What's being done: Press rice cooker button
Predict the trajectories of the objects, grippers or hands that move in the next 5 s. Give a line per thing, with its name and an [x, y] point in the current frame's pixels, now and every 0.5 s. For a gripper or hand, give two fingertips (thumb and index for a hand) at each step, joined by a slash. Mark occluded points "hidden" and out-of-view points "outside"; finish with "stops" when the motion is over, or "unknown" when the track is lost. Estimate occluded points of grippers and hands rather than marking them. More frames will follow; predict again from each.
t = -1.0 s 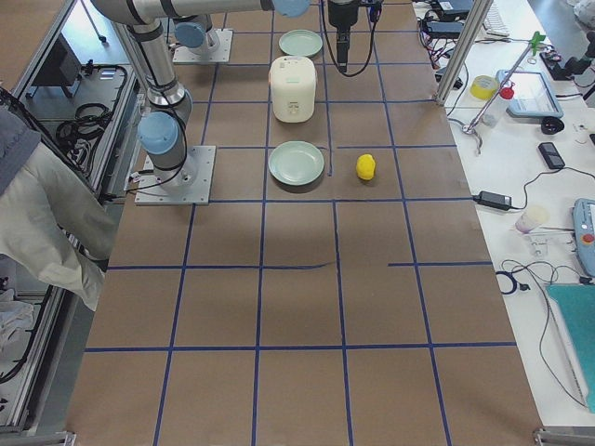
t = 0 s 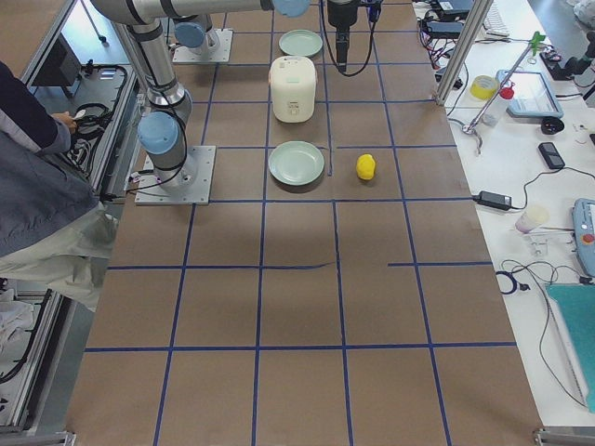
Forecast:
cream rice cooker lid: [293, 72] [293, 72] [293, 72] [293, 72] [293, 72] [293, 72] [293, 72] [293, 72] [293, 72] [293, 61] [292, 47]
black robot gripper: [340, 72]/[343, 72] [339, 72]/[342, 72] [324, 70]/[327, 70] [308, 69]/[311, 69] [297, 76]/[300, 76] [297, 79]/[299, 79] [296, 81]/[299, 81] [295, 81]/[298, 81] [295, 82]/[298, 82] [310, 79]/[312, 79] [327, 75]/[329, 75]
human hand: [71, 114]/[77, 125] [120, 114]/[122, 124] outside outside outside outside outside outside outside outside outside

